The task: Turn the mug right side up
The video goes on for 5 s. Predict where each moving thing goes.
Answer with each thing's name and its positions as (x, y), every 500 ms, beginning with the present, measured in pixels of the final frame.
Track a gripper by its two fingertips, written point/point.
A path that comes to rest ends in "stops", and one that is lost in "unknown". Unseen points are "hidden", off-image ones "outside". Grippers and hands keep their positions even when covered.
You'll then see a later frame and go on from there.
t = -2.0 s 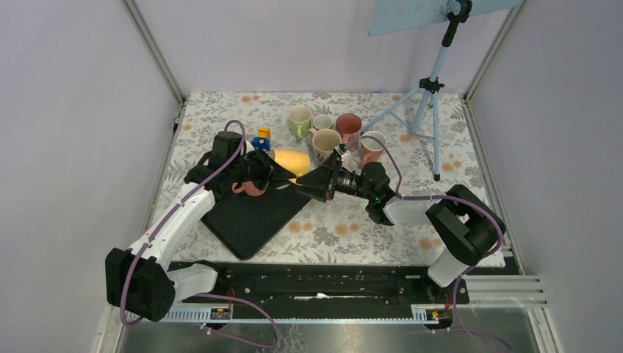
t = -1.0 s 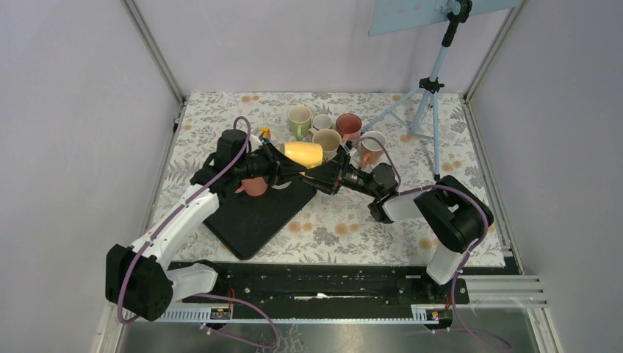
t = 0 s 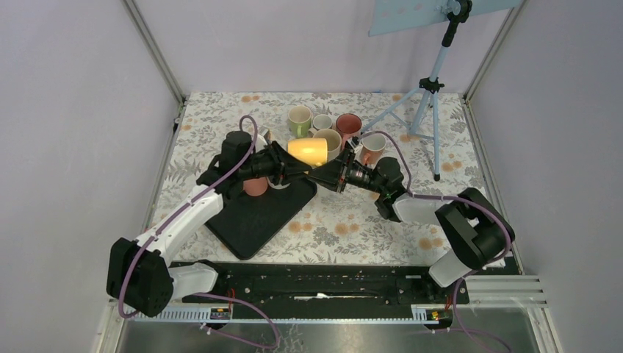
yellow mug: (308, 152) (311, 155) (324, 163) (335, 164) (344, 182) (366, 187) (382, 181) hidden (416, 164) (413, 163) hidden
robot's left gripper: (310, 172)/(312, 168) (312, 179)/(317, 169) (317, 184)/(323, 173) (312, 191)/(326, 175) (306, 185)/(324, 173) (303, 189)/(323, 179) (304, 189)/(324, 180) (304, 190)/(324, 181) (304, 192)/(323, 184) (306, 192)/(325, 184) (331, 217)/(350, 213)
robot's right gripper: (308, 172)/(308, 175) (311, 176)/(312, 178) (320, 183)/(323, 185) (333, 184)/(337, 185) (352, 186)/(356, 186) (366, 185)/(370, 186) (386, 171)/(390, 172) (395, 156)/(400, 157) (402, 152)/(406, 153) (399, 151)/(403, 152) (396, 154)/(400, 155)

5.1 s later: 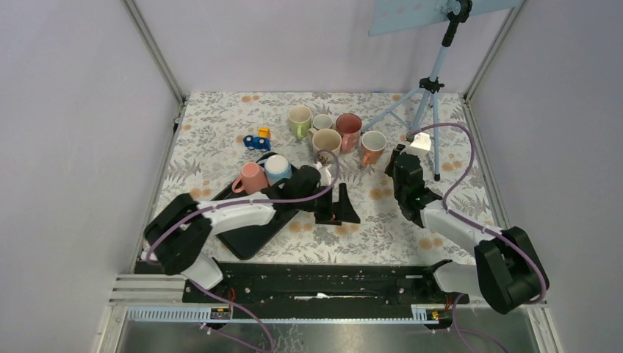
tall cream floral mug: (326, 148) (326, 148) (326, 148) (326, 148) (326, 148) (326, 148) (323, 147) (321, 147) (317, 146) stops
robot's left gripper: (342, 222)/(359, 220) (382, 201)/(382, 201) (389, 195)/(389, 195) (389, 199)/(389, 199) (386, 203)/(386, 203) (383, 203)/(383, 203) (379, 202)/(379, 202) (374, 203)/(374, 203) (371, 200)/(371, 200) stops
robot's right gripper: (394, 154)/(398, 155) (386, 166)/(390, 167) (385, 168)/(389, 169) (385, 177)/(388, 178) (379, 181)/(383, 182) (375, 182)/(378, 183) (370, 182)/(374, 183) (369, 183)/(373, 184) (368, 184)/(371, 185) (363, 187)/(369, 188) (359, 195)/(371, 196)

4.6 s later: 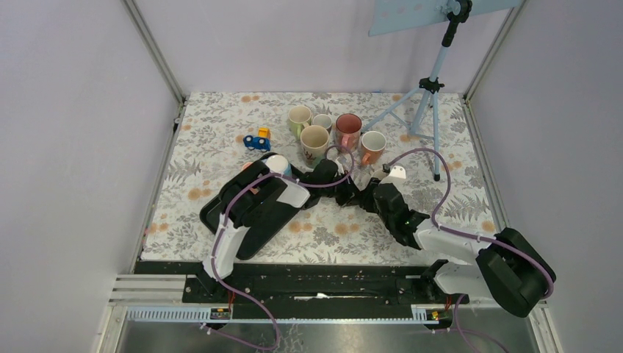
salmon pink mug: (252, 180) hidden hidden hidden hidden (252, 180) (252, 180) (252, 180) (253, 183) (261, 189) (263, 191)
blue and white mug: (277, 172) (277, 172) (277, 172) (277, 172) hidden hidden (277, 172) (277, 172) (277, 172) (284, 177) (287, 180)
robot's left gripper: (368, 200)/(368, 200) (367, 199)/(367, 199) (367, 197)/(367, 197) (366, 198)/(366, 198) (363, 193)/(363, 193) (323, 170)/(344, 164) (249, 158)/(273, 147) (234, 168)/(253, 151) (241, 181)/(258, 163) (250, 192)/(269, 176) (252, 195)/(275, 182)
robot's right gripper: (361, 192)/(368, 193) (359, 194)/(372, 197) (364, 196)/(381, 199) (365, 192)/(385, 196) (370, 190)/(398, 196) (369, 182)/(398, 185) (364, 183)/(393, 184) (359, 186)/(387, 185) stops

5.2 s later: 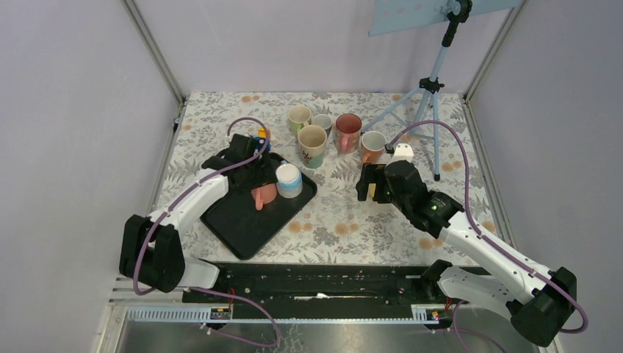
salmon pink mug: (263, 191) (264, 190) (264, 188) (261, 187) (259, 184) (264, 175) (274, 164) (284, 155) (293, 146) (297, 140) (298, 136)
robot's left gripper: (251, 189)/(275, 181) (255, 194)/(269, 192) (257, 196)/(264, 195) (256, 195)/(260, 195) (254, 190)/(258, 190) (258, 186)/(261, 185) (268, 167)/(272, 166) (281, 162)/(284, 160) (289, 157)/(292, 156) (294, 153)/(296, 151) (294, 151)/(297, 149)
robot's right gripper: (357, 185)/(385, 184) (358, 184)/(385, 183) (358, 186)/(386, 185) (359, 187)/(387, 186) (355, 187)/(383, 186) (337, 186)/(361, 186) (307, 182)/(322, 185) (293, 178)/(299, 185) (291, 170)/(291, 180) (289, 160)/(287, 167) (288, 158)/(287, 162)

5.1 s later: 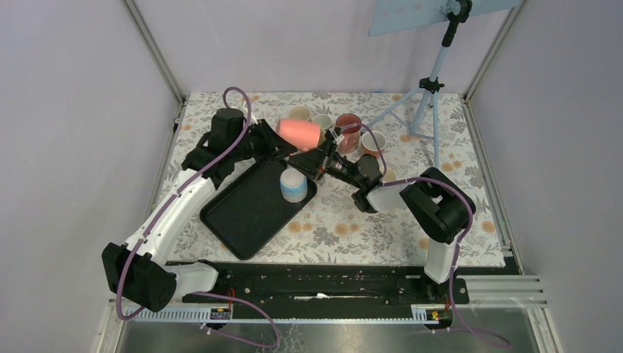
salmon pink mug: (299, 135) (298, 134) (299, 134) (308, 142) (321, 148) (335, 153) (341, 158) (344, 164) (347, 167) stops
robot's left gripper: (294, 151)/(297, 149) (294, 151)/(296, 149) (295, 153)/(301, 147) (292, 156)/(306, 145) (283, 150)/(302, 142) (281, 155)/(302, 149) (280, 161)/(303, 156) (277, 163)/(301, 157) (277, 166)/(300, 161) (278, 171)/(301, 165) (278, 171)/(301, 166)
robot's right gripper: (289, 157)/(288, 160) (289, 158)/(288, 159) (290, 158)/(290, 160) (297, 166)/(298, 168) (310, 173)/(312, 174) (330, 179)/(333, 179) (341, 186)/(345, 185) (344, 189)/(348, 189) (348, 191)/(351, 190) stops

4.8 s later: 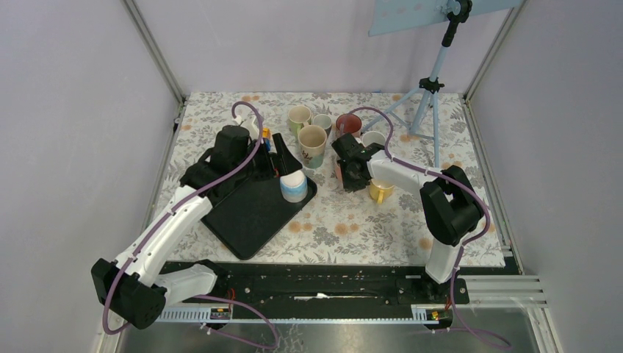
blue and white mug: (293, 185) (293, 185) (293, 185) (293, 185) (293, 185) (280, 184) (272, 183) stops
robot's left gripper: (278, 171)/(301, 165) (279, 174)/(302, 168) (280, 178)/(306, 175) (276, 172)/(304, 173) (281, 174)/(308, 177) (269, 179)/(297, 182) (258, 162)/(285, 162) (253, 160)/(279, 160) (251, 161)/(277, 163) (245, 161)/(271, 162) (237, 162)/(263, 162)
robot's right gripper: (350, 190)/(353, 189) (341, 187)/(357, 185) (335, 181)/(362, 178) (335, 170)/(363, 168) (337, 165)/(365, 165) (336, 167)/(364, 166) stops

